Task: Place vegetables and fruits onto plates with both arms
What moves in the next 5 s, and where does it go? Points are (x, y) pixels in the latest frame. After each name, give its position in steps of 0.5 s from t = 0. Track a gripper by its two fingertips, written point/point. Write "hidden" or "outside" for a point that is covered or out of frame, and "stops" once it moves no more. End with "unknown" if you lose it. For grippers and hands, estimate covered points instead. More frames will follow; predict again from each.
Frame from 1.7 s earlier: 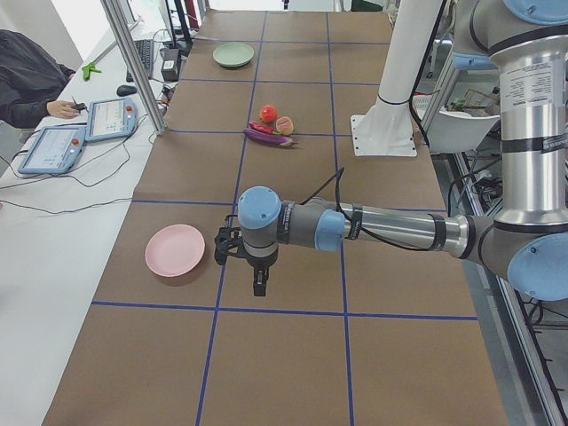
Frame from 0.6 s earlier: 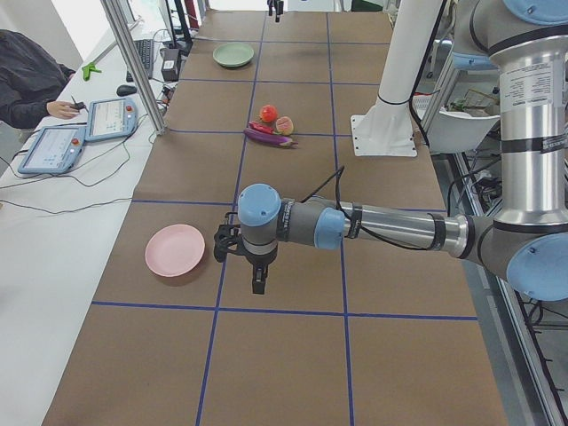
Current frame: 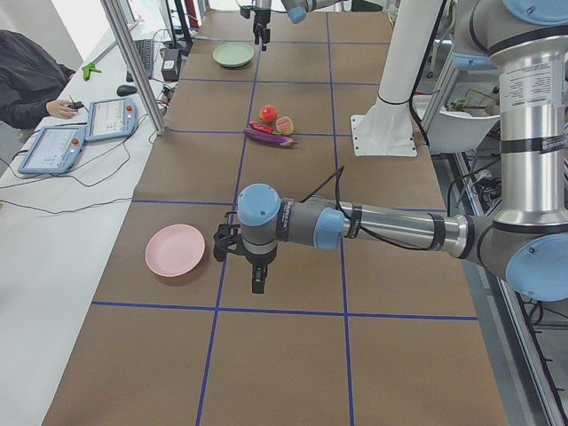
red apple: (268, 114) (268, 114) (268, 114) (268, 114) (268, 114) (267, 112) (258, 97) (248, 81) (243, 56) (243, 49) (244, 51)
robot's right gripper: (265, 55)/(259, 49) (268, 90)/(263, 81) (269, 109)/(266, 98) (268, 117)/(266, 105) (270, 121)/(267, 109) (271, 122)/(268, 110) (270, 119)/(267, 109) (254, 91)/(250, 83) (247, 62)/(242, 55) (251, 54)/(246, 48) (248, 54)/(243, 47)

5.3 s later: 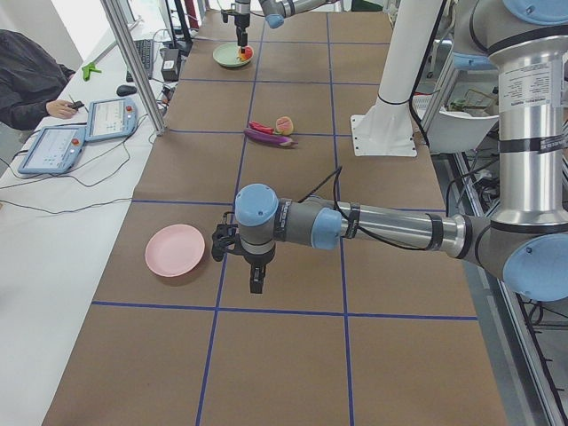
pink-yellow peach: (284, 126) (284, 126) (284, 126) (284, 126) (284, 126) (284, 126) (283, 125) (278, 118) (254, 89) (236, 67) (232, 61)
robot's right gripper: (245, 57)/(242, 50) (258, 86)/(257, 78) (277, 113)/(275, 102) (285, 125)/(282, 112) (289, 129)/(286, 116) (288, 133)/(285, 121) (287, 134)/(284, 123) (283, 128)/(280, 117) (258, 101)/(255, 90) (237, 73)/(234, 64) (232, 62)/(230, 54)

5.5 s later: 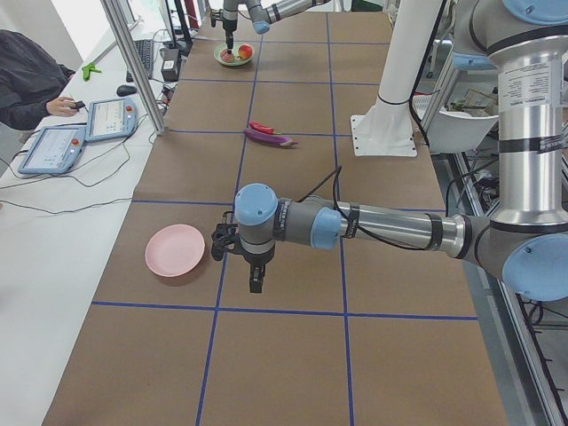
robot's left gripper: (258, 288)/(262, 257) (257, 286)/(262, 256) (248, 279)/(254, 249) (224, 244)/(235, 217) (225, 201)/(238, 179) (247, 168)/(254, 149) (275, 150)/(279, 135) (281, 144)/(284, 131) (281, 145)/(283, 135) stops
robot's right gripper: (231, 56)/(230, 47) (239, 36)/(240, 30) (263, 19)/(264, 13) (276, 12)/(276, 5) stops

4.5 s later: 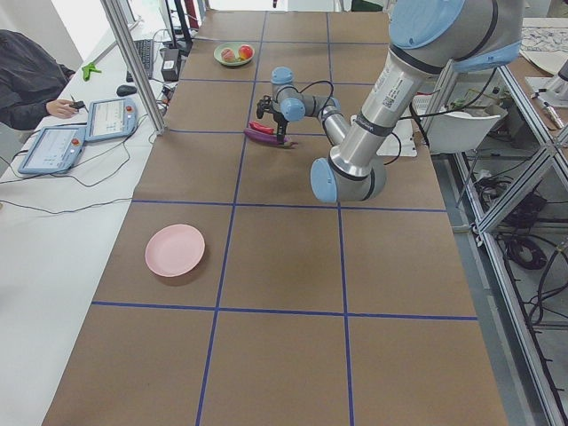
purple eggplant: (269, 138) (262, 135) (255, 131) (249, 128) (215, 170) (181, 213) (160, 243) (162, 246) (164, 250) stops
robot's left gripper: (282, 145)/(284, 136) (283, 147)/(285, 139) (285, 145)/(286, 139) (266, 136)/(267, 130) (219, 160)/(221, 154) (180, 223)/(185, 216) (176, 258)/(182, 249) (174, 240)/(188, 221) (204, 180)/(211, 160) (243, 139)/(245, 123) (266, 134)/(267, 120)

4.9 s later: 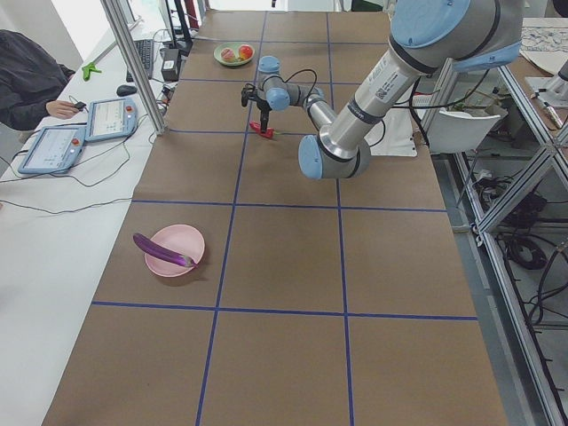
red chili pepper: (263, 130) (262, 129) (262, 129) (241, 141) (213, 159) (189, 196) (177, 235) (180, 240) stops
robot's left gripper: (262, 134)/(263, 120) (269, 136)/(271, 125) (270, 137)/(271, 128) (267, 130)/(267, 124) (232, 146)/(234, 140) (189, 206)/(194, 199) (176, 243)/(186, 232) (176, 242)/(191, 224) (195, 256)/(207, 229) (242, 296)/(249, 264) (258, 315)/(260, 282)

